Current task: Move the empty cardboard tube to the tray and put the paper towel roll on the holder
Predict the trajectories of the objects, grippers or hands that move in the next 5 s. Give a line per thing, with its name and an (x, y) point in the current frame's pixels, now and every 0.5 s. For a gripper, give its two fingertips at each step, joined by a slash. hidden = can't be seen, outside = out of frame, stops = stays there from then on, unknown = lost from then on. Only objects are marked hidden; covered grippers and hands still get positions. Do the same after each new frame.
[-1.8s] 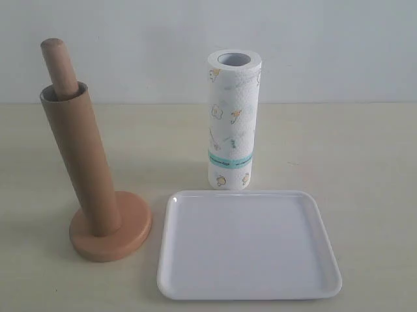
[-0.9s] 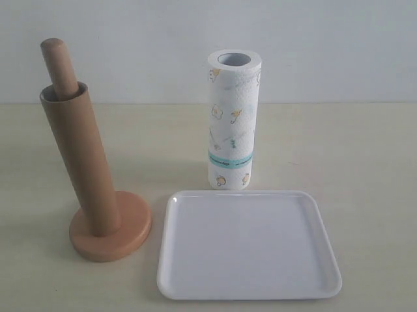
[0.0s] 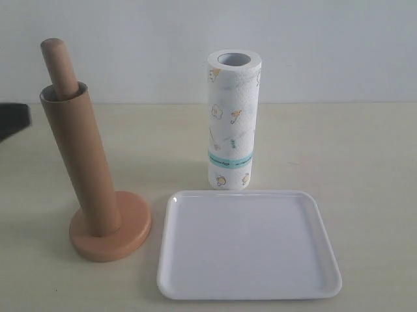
brown cardboard tube: (83, 158) (83, 158) (83, 158) (83, 158) (86, 157) (91, 156) (88, 157) (83, 158) (83, 156) (83, 155) (67, 119)
robot's left gripper: outside/(27, 114) (43, 129)/(94, 150) (64, 147)/(111, 170) (74, 146)/(118, 172) (79, 148)/(109, 167) (83, 149)/(106, 164) (78, 145)/(113, 169) (77, 136)/(113, 159) (89, 146)/(112, 161) (89, 145)/(112, 160) (80, 123)/(105, 139)

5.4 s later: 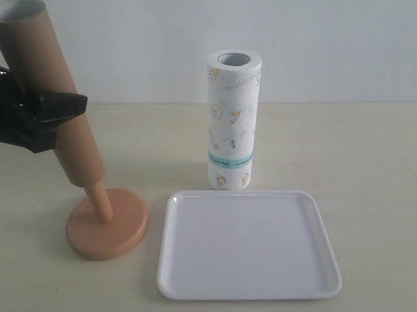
brown cardboard tube: (53, 91) (31, 56) (20, 27) (18, 10) (23, 3) (25, 10) (41, 21) (109, 70) (183, 150) (221, 182) (242, 193)
wooden paper towel holder: (87, 172) (78, 170) stops
robot's left gripper: (57, 85)/(86, 101) (30, 53)/(64, 70) outside outside outside outside outside (148, 62)/(156, 104) (183, 149)/(187, 187) (226, 176)/(228, 213) (245, 187)/(251, 220)

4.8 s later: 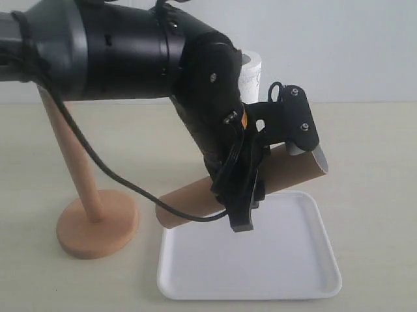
brown cardboard tube: (242, 186) (242, 204) (244, 219) (244, 222) (243, 225) (242, 226) (251, 231) (263, 239) (263, 245) (263, 252) (263, 255)
robot's left gripper: (246, 173)/(251, 209) (248, 192)/(255, 224) (253, 214)/(256, 246) (254, 215)/(255, 247) (253, 220)/(254, 252) (253, 220)/(254, 252) (253, 218)/(254, 253) (250, 218)/(251, 252) (251, 182)/(255, 218) (247, 137)/(248, 140) (210, 13)/(213, 17)

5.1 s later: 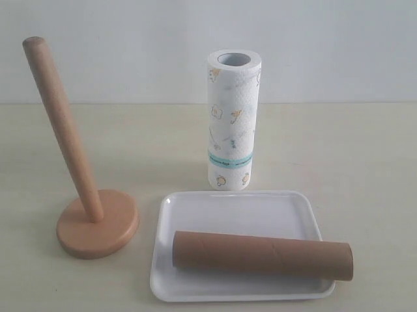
brown cardboard tube: (263, 255) (263, 261) (263, 264) (263, 266) (263, 274) (263, 273) (263, 273) (263, 271) (263, 268) (263, 266) (263, 271)

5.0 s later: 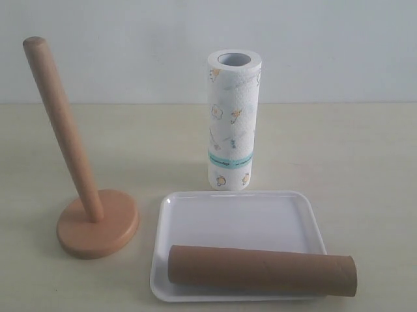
robot's right gripper: outside outside outside outside outside outside outside (288, 114)/(328, 103) (249, 119)/(310, 106) (207, 124)/(265, 104) (200, 114)/(256, 96)

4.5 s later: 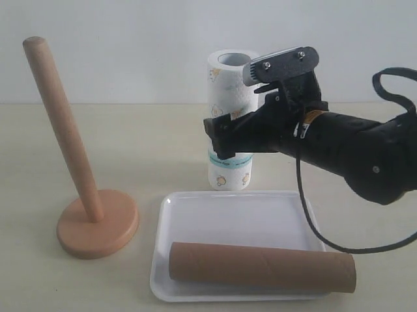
printed white paper towel roll: (233, 120) (232, 119) (231, 118) (231, 117) (231, 117) (231, 117) (231, 117) (232, 117) (224, 91) (207, 42) (184, 19)
robot's right gripper: (207, 124)/(265, 104) (200, 114)/(256, 96) (197, 111)/(252, 94) (204, 106)/(259, 92) (204, 106)/(259, 91) (205, 100)/(260, 87) (203, 105)/(258, 90) (211, 104)/(252, 93) (208, 78)/(253, 66) (193, 9)/outside outside

